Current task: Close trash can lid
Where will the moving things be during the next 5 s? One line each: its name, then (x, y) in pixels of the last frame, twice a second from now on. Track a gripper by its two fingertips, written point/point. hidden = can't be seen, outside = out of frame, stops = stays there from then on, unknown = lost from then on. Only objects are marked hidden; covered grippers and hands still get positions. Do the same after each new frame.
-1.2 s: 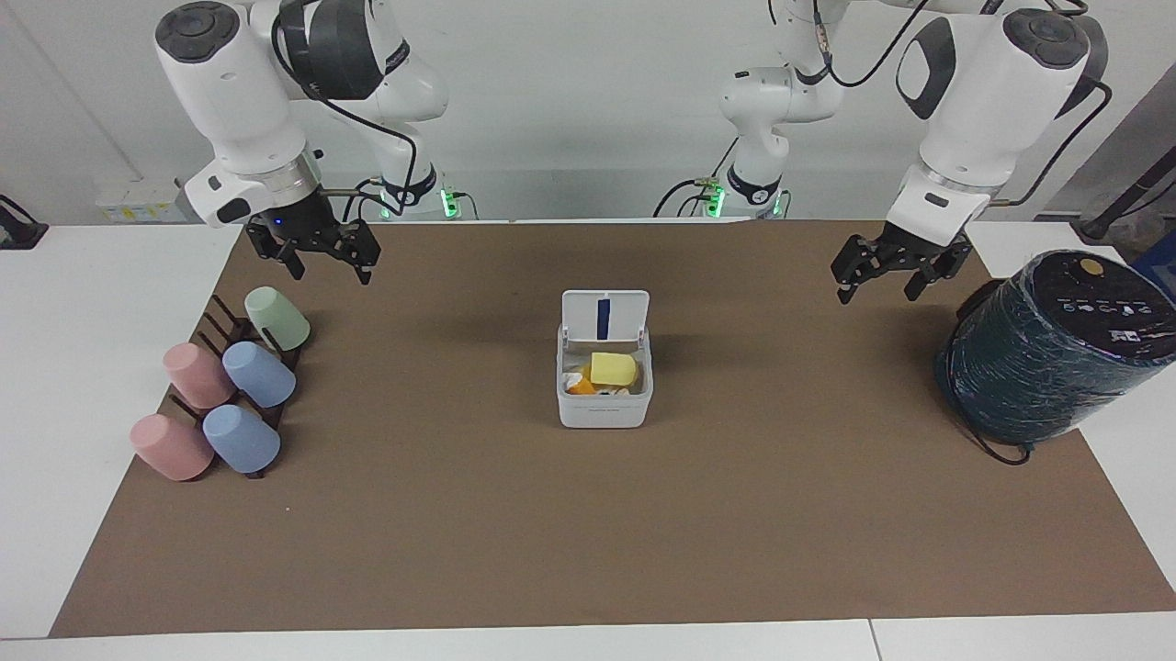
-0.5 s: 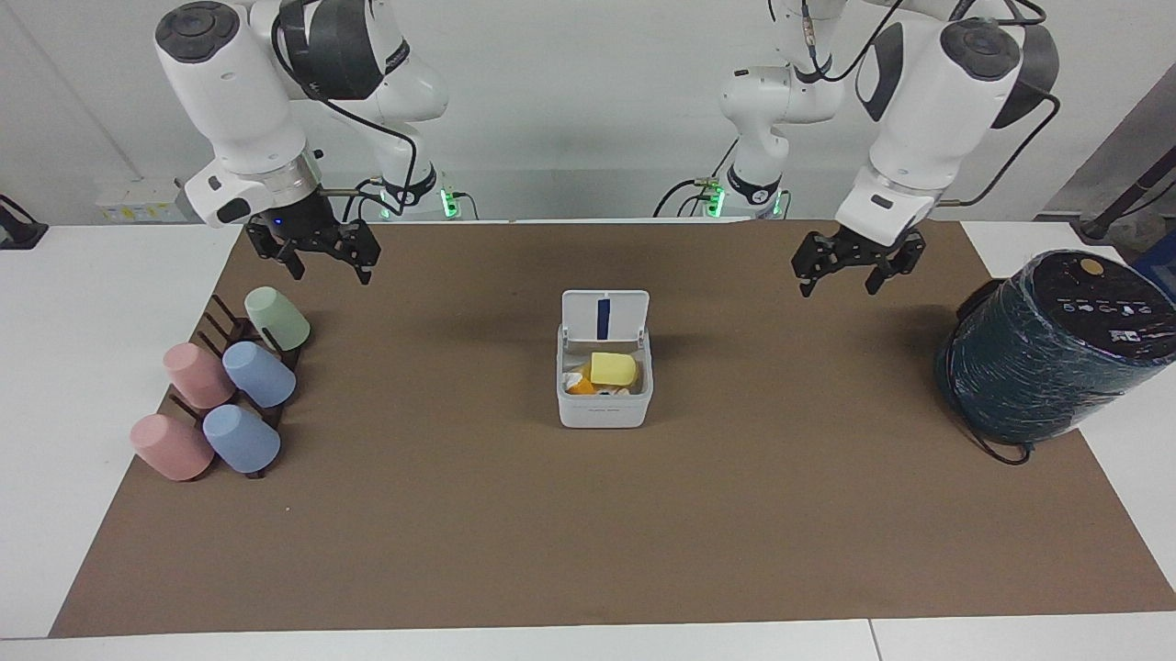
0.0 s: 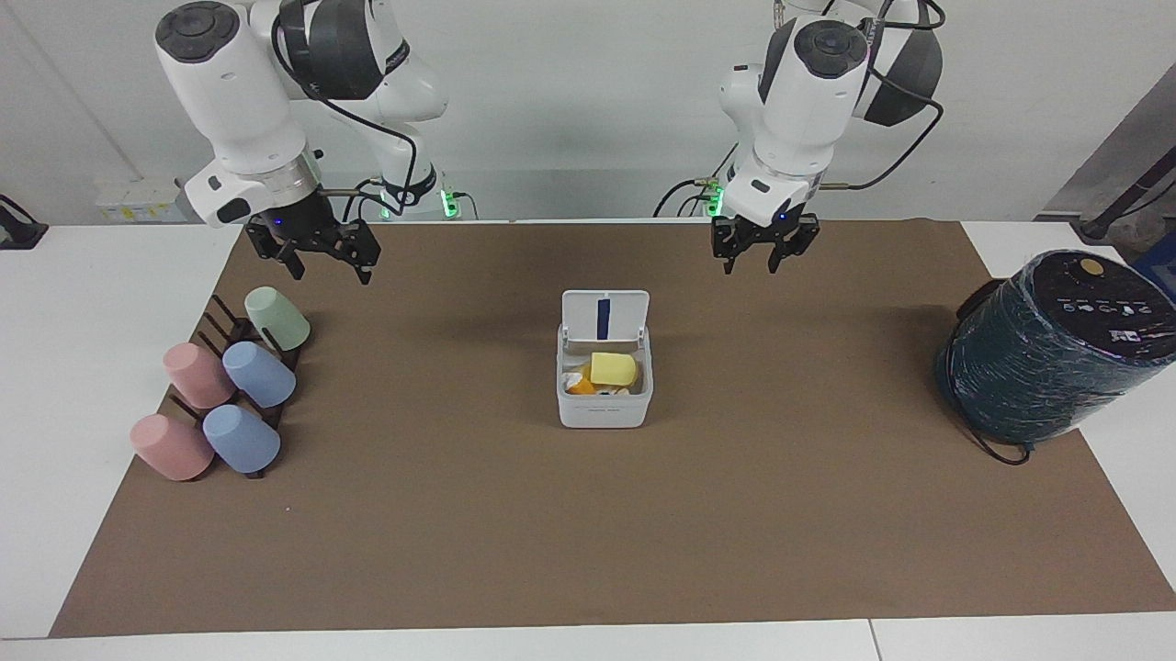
white trash can lid: (605, 316) (605, 316) (605, 316) (605, 317) (604, 324) (603, 345) (603, 357) stops
right gripper: (728, 274)/(772, 272) (714, 263)/(735, 263) (692, 258)/(697, 258) (645, 274)/(650, 274) (616, 309)/(622, 310) (617, 356)/(623, 358) (614, 380)/(619, 381) (607, 386)/(613, 386) (611, 386)/(616, 386) (695, 362)/(701, 362) (833, 336)/(838, 337)

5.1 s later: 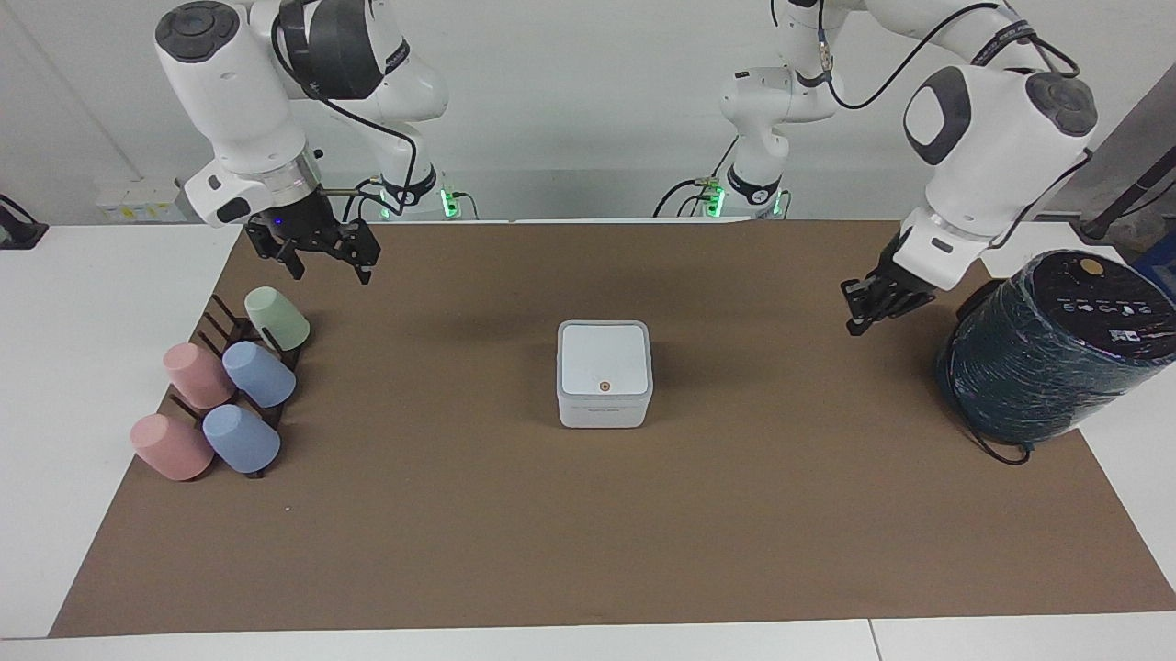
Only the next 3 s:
right gripper: (851, 332)/(856, 334) (875, 292)/(910, 292) (871, 288)/(939, 286) stops

